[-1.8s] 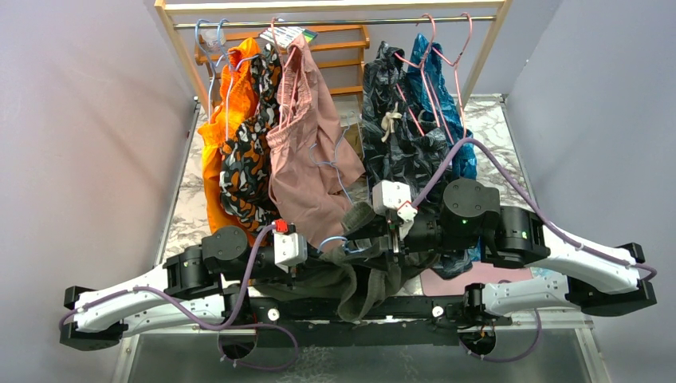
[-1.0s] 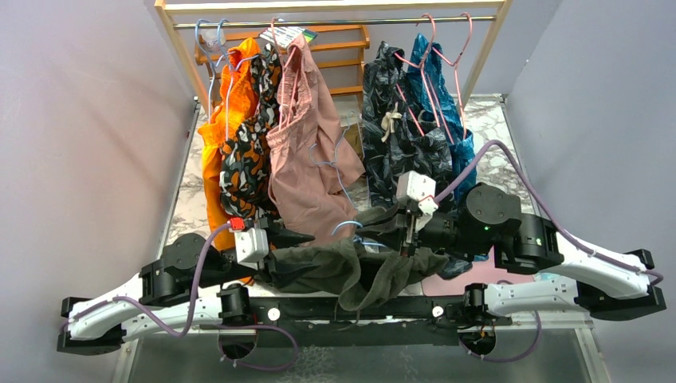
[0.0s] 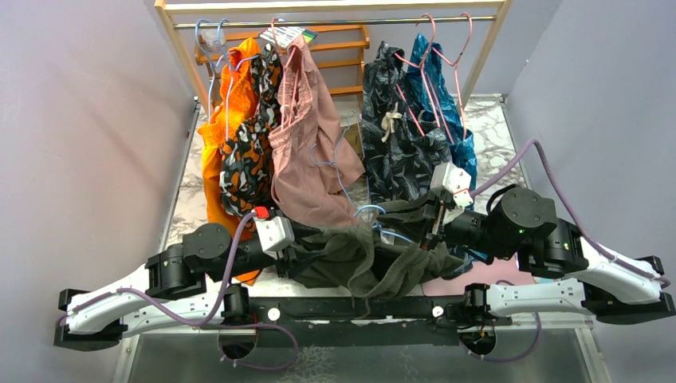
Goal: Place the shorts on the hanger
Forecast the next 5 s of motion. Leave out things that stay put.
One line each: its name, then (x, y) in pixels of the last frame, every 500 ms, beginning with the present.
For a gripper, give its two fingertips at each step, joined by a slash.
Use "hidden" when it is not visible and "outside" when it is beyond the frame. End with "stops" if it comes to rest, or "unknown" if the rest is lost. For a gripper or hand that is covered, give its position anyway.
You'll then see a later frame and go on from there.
olive green shorts: (370, 256) (369, 255) (369, 256) (369, 255) (370, 254) (373, 255) (370, 256) (347, 254) (334, 258) (331, 270) (337, 275)
light blue wire hanger: (376, 233) (375, 235) (374, 235) (376, 235) (383, 233) (381, 233) (376, 235) (361, 232) (348, 233) (344, 245) (342, 253)
robot's left gripper: (323, 233)/(329, 252) (330, 219)/(338, 237) (346, 230)/(348, 235) (338, 233)/(338, 233) (310, 217)/(319, 236) (343, 224)/(351, 248) (366, 234)/(367, 236) (336, 230)/(337, 234) (336, 236)/(337, 238) (334, 252)/(335, 254) (335, 256)/(335, 259)
robot's right gripper: (378, 214)/(378, 214) (377, 215)/(377, 215) (375, 216)/(375, 216) (379, 215)/(379, 215) (389, 213)/(389, 213) (385, 214)/(385, 214) (380, 218)/(380, 218) (388, 218)/(388, 218) (384, 230)/(388, 213) (353, 260)/(353, 238) (340, 252)/(340, 246)

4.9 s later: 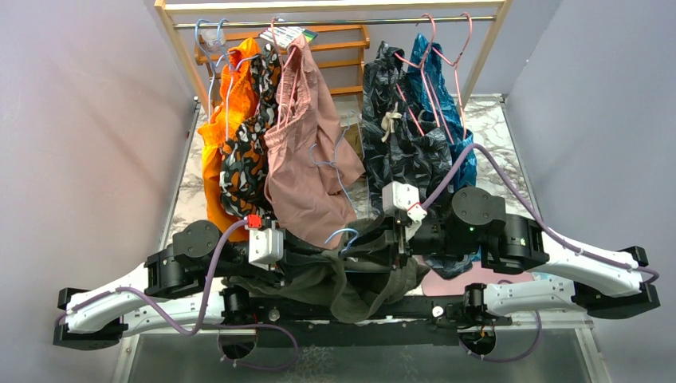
olive green shorts: (336, 275) (342, 276) (354, 273) (364, 269) (370, 266) (373, 264) (374, 263) (375, 263) (370, 251) (365, 241) (362, 243)
light blue wire hanger: (342, 253) (346, 254) (358, 252) (370, 249) (376, 246) (382, 245) (383, 244) (390, 242) (393, 233) (405, 226) (400, 231)
robot's left gripper: (334, 256)/(335, 258) (334, 256)/(334, 259) (316, 240)/(318, 250) (290, 224)/(296, 241) (310, 228)/(316, 243) (287, 214)/(296, 229) (290, 211)/(301, 226) (300, 218)/(300, 218) (281, 205)/(281, 205) (273, 200)/(273, 200) (281, 199)/(281, 199)
robot's right gripper: (343, 252)/(343, 246) (339, 249)/(339, 249) (366, 238)/(366, 238) (375, 234)/(375, 234) (379, 231)/(379, 231) (387, 230)/(387, 230) (388, 230)/(388, 230) (395, 229)/(395, 229) (408, 220)/(408, 220) (422, 214)/(422, 214) (407, 224)/(407, 224)

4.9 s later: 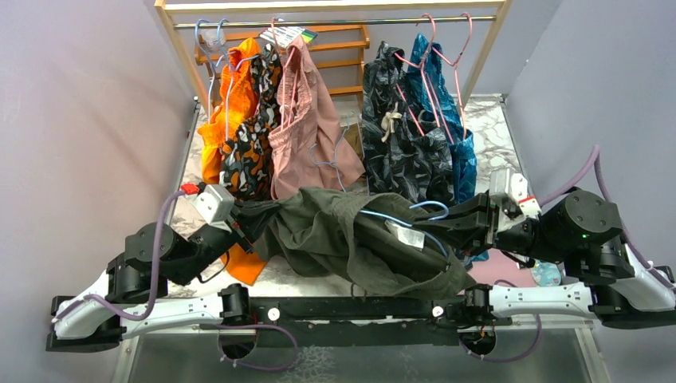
olive green shorts: (363, 241) (356, 248) (368, 258) (372, 271) (372, 266) (370, 264) (365, 259) (366, 260) (373, 269) (375, 279) (374, 283)
light blue wire hanger: (401, 227) (395, 239) (404, 242) (387, 251) (390, 240) (389, 235) (382, 237) (385, 240) (394, 247) (390, 256) (383, 260)
robot's left gripper: (280, 203)/(280, 203) (271, 193)/(271, 193) (261, 193)/(278, 213) (328, 201)/(338, 229) (319, 213)/(331, 235) (330, 217)/(347, 237) (336, 215)/(336, 215) (336, 209)/(351, 229) (308, 185)/(328, 228) (373, 214)/(376, 260) (385, 236)/(384, 260)
robot's right gripper: (412, 220)/(412, 220) (411, 235)/(411, 235) (425, 232)/(425, 232) (395, 242)/(395, 242) (405, 229)/(405, 229) (398, 227)/(398, 227) (391, 230)/(391, 230) (402, 229)/(402, 229) (404, 240)/(404, 240) (398, 250)/(398, 250) (386, 254)/(386, 254)

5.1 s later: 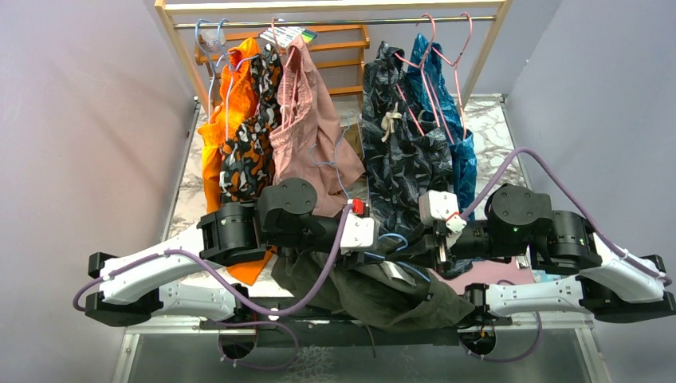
olive green shorts: (373, 284) (365, 272) (355, 252) (350, 249) (344, 243) (338, 235) (339, 235) (343, 239) (345, 249) (348, 255) (367, 256)
light blue wire hanger: (380, 261) (360, 248) (335, 225) (327, 217) (317, 210) (305, 202) (312, 204) (323, 209) (336, 215) (343, 222) (370, 220)
robot's left gripper: (385, 239)/(384, 261) (376, 258)/(376, 258) (321, 223)/(321, 223) (331, 223)/(331, 223) (321, 213)/(321, 213) (313, 209)/(313, 209) (318, 210)/(318, 210) (333, 218)/(333, 218) (336, 220)/(336, 220) (349, 232)/(349, 232) (359, 227)/(360, 240)
robot's right gripper: (385, 254)/(385, 254) (374, 256)/(374, 249) (428, 224)/(434, 199) (396, 226)/(402, 200) (412, 215)/(421, 194) (397, 211)/(410, 193) (395, 197)/(396, 196) (413, 185)/(413, 185) (395, 208)/(410, 183) (370, 234)/(375, 202) (355, 233)/(355, 233)

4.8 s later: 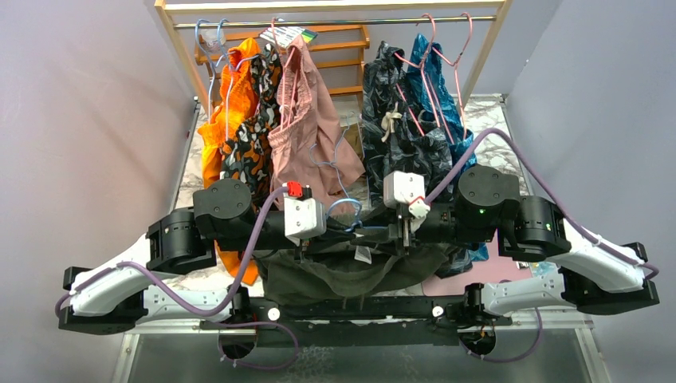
olive green shorts: (349, 260) (395, 250) (389, 257) (384, 265) (383, 269) (388, 266) (388, 267) (395, 256) (411, 259) (420, 262) (424, 262)
light blue wire hanger: (351, 227) (399, 208) (390, 218) (381, 228) (379, 232) (384, 229) (386, 227) (428, 221) (436, 224) (426, 225) (422, 225)
robot's left gripper: (357, 235)/(357, 235) (310, 167)/(318, 234) (294, 167)/(302, 238) (309, 174)/(317, 241) (373, 201)/(377, 250) (374, 230)/(374, 230) (379, 231)/(379, 231) (359, 195)/(363, 253) (272, 170)/(281, 237) (363, 200)/(367, 230) (372, 219)/(373, 226)
robot's right gripper: (351, 240)/(351, 229) (408, 209)/(408, 209) (391, 223)/(391, 223) (414, 229)/(414, 229) (387, 229)/(387, 229) (387, 231)/(387, 220) (377, 232)/(378, 214) (391, 220)/(391, 220) (432, 216)/(432, 216) (411, 222)/(411, 222) (415, 223)/(415, 223)

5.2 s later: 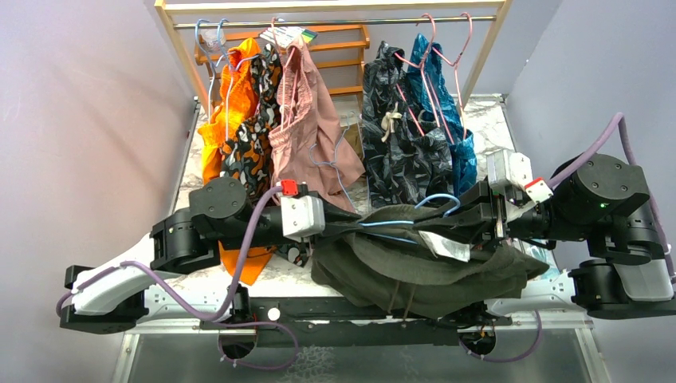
olive green shorts: (425, 261) (427, 262) (420, 262) (410, 266) (406, 264) (387, 254) (366, 244) (352, 239) (348, 239) (349, 240) (362, 247)
light blue wire hanger: (420, 225) (420, 225) (412, 226) (397, 229) (397, 224) (381, 216) (363, 209) (349, 204) (339, 205) (342, 206) (373, 211)
robot's left gripper: (363, 219)/(364, 225) (349, 195)/(359, 240) (379, 197)/(382, 244) (401, 215)/(402, 236) (401, 228)/(401, 228) (370, 214)/(370, 214) (355, 210)/(355, 210) (341, 207)/(341, 207) (333, 208)/(333, 208) (332, 206)/(332, 206) (368, 215)/(368, 215)
robot's right gripper: (415, 222)/(415, 222) (416, 222)/(416, 222) (405, 224)/(405, 224) (390, 228)/(390, 228) (391, 230)/(391, 219) (412, 218)/(415, 197) (413, 207)/(416, 195) (422, 211)/(429, 186) (453, 195)/(464, 171) (451, 197)/(461, 176) (397, 225)/(400, 191)

